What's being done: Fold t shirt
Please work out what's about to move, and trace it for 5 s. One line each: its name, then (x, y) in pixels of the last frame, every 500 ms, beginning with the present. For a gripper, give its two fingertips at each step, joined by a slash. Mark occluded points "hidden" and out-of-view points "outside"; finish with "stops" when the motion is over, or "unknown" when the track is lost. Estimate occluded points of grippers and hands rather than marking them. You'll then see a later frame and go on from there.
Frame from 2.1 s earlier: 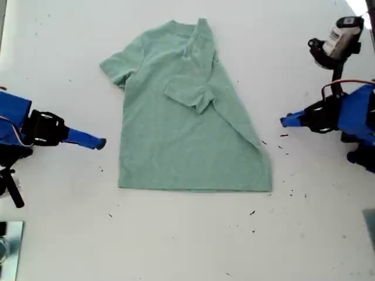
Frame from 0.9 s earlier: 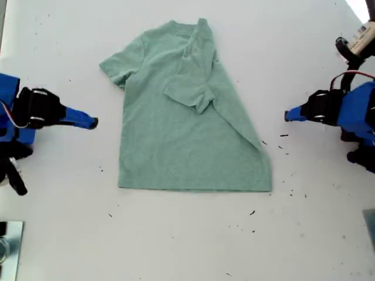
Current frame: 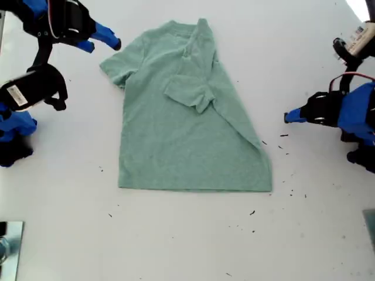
mint green t-shirt: (183, 116) (183, 116) (183, 116) (178, 114) (180, 114) (188, 120) stops
robot's left gripper: (110, 50)/(95, 51) (109, 59)/(93, 59) (114, 71)/(101, 71) (118, 64)/(117, 64) (137, 44)/(136, 44) (187, 73)/(187, 73) (189, 79)/(184, 77) (120, 119)/(120, 119) (104, 133)/(104, 133) stops
robot's right gripper: (290, 119)/(289, 118) (290, 119)/(289, 118) (290, 119)/(289, 119) (290, 119)/(289, 119) (290, 119)/(289, 119) (290, 120)/(288, 120) (290, 121)/(288, 121) (290, 121)/(288, 121) (292, 117)/(290, 118) (282, 110)/(275, 113) (275, 136)/(260, 143)

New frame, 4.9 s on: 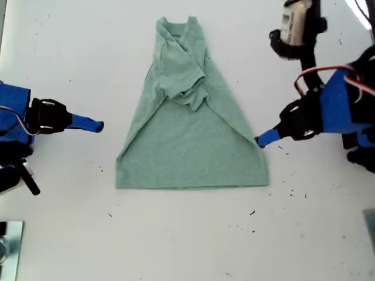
mint green t-shirt: (189, 121) (194, 122) (198, 123) (200, 123) (193, 120) (189, 119) stops
robot's left gripper: (104, 132)/(104, 132) (104, 132)/(104, 132) (104, 132)/(104, 132) (104, 134)/(104, 134) (104, 134)/(104, 134) (104, 134)/(104, 134) (104, 133)/(104, 133) (99, 139)/(99, 139) (116, 147)/(116, 147) (123, 155)/(107, 151) (127, 169)/(113, 164)
robot's right gripper: (280, 127)/(264, 134) (270, 156)/(257, 162) (268, 161)/(266, 162) (277, 150)/(277, 150) (229, 159)/(229, 160) (240, 156)/(225, 166) (293, 132)/(291, 133) (296, 129)/(294, 129) (294, 128)/(292, 129) stops

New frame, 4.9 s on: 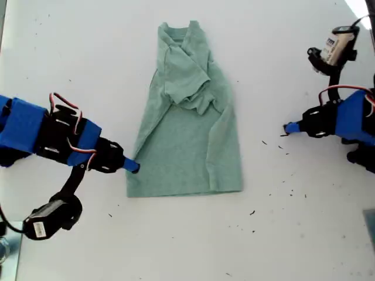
robot's left gripper: (126, 168)/(111, 163) (132, 172)/(132, 172) (144, 159)/(143, 159) (186, 174)/(185, 174) (193, 158)/(184, 155) (117, 127)/(117, 127) (103, 142)/(103, 142) (142, 165)/(139, 165) (158, 183)/(141, 175) (166, 195)/(151, 187) (170, 196)/(169, 196)
robot's right gripper: (293, 127)/(291, 128) (292, 127)/(290, 127) (292, 127)/(291, 127) (292, 127)/(291, 127) (292, 127)/(290, 127) (292, 127)/(290, 127) (292, 127)/(290, 127) (271, 135)/(266, 137) (242, 156)/(223, 167) (225, 172)/(210, 181) (222, 179)/(220, 180)

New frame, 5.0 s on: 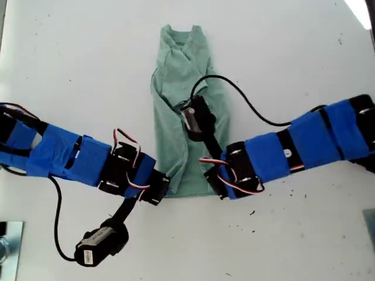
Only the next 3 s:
mint green t-shirt: (190, 116) (190, 137) (191, 128) (190, 112) stops
robot's left gripper: (170, 196)/(169, 196) (161, 215)/(161, 215) (171, 171)/(171, 171) (174, 63)/(162, 59) (146, 51)/(132, 49) (104, 139)/(104, 139) (95, 162)/(91, 161)
robot's right gripper: (222, 179)/(220, 180) (220, 200)/(218, 202) (207, 153)/(205, 155) (209, 51)/(193, 57) (275, 45)/(264, 45) (299, 115)/(293, 115) (291, 122)/(289, 122)

